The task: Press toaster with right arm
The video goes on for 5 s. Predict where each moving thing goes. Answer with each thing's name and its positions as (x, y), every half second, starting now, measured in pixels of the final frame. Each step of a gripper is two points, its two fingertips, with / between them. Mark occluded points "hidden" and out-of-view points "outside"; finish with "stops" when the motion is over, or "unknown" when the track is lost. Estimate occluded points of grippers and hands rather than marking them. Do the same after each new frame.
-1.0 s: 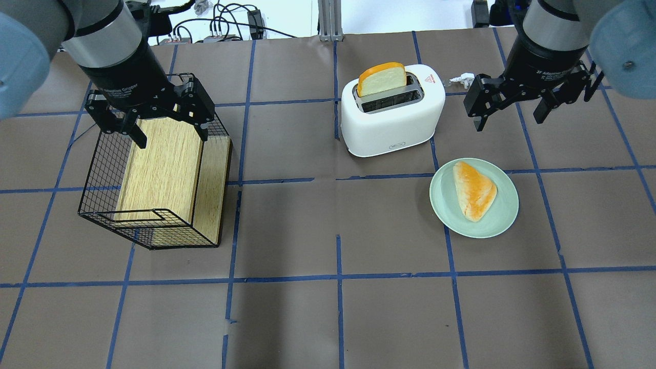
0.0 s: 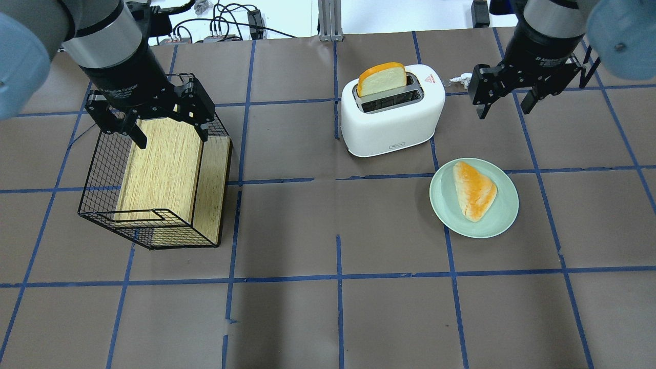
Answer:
right gripper: (482, 118)/(526, 113) (494, 80)/(503, 80) (477, 75)/(482, 77) (465, 70)/(470, 72) (458, 72)/(463, 74) (452, 74)/(456, 76) (447, 77)/(451, 79) (443, 82)/(447, 84) (443, 90)/(447, 91) (443, 95)/(447, 96) (443, 97)/(447, 98)

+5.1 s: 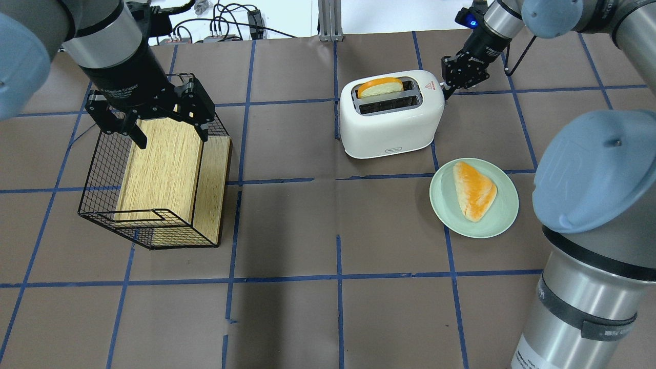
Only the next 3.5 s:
right gripper: (443, 97)/(447, 98) (443, 99)/(447, 100) (447, 82)/(453, 84) (461, 58)/(477, 56) (455, 43)/(496, 32) (454, 47)/(501, 32) (464, 95)/(515, 77) (466, 110)/(520, 94)

